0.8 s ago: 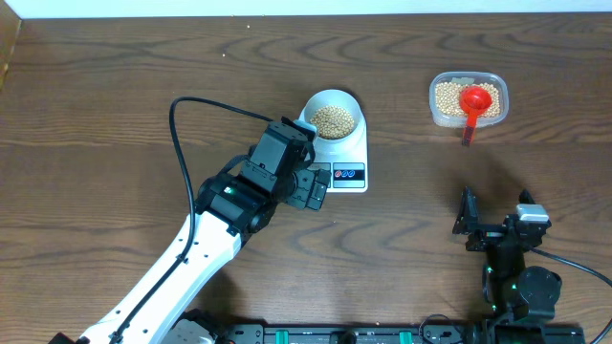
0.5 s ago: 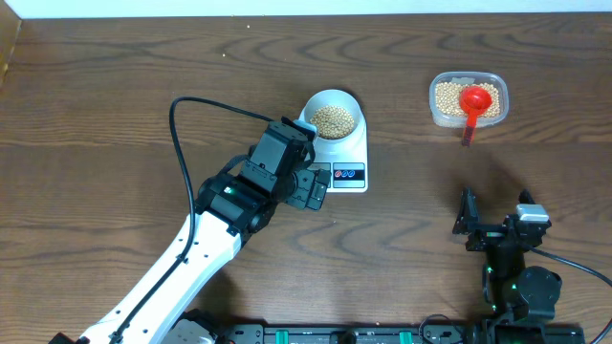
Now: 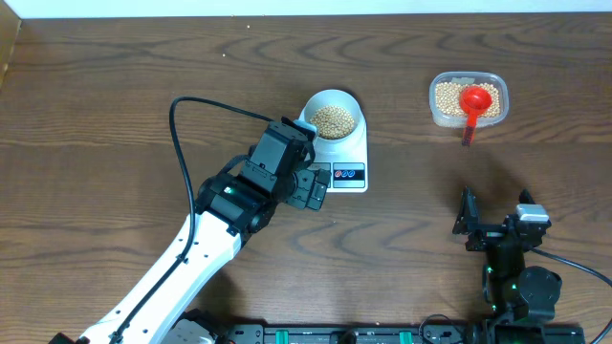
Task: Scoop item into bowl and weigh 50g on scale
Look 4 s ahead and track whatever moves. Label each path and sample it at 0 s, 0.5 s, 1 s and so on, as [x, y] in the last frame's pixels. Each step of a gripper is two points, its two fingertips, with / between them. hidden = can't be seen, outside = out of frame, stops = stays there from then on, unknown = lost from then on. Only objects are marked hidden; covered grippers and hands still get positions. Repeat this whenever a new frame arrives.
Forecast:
robot's left gripper: [278, 159]/[324, 178] [255, 140]/[307, 155] [210, 168]/[262, 174] [191, 186]/[242, 186] [192, 194]/[241, 194] [184, 194]/[234, 192] stops

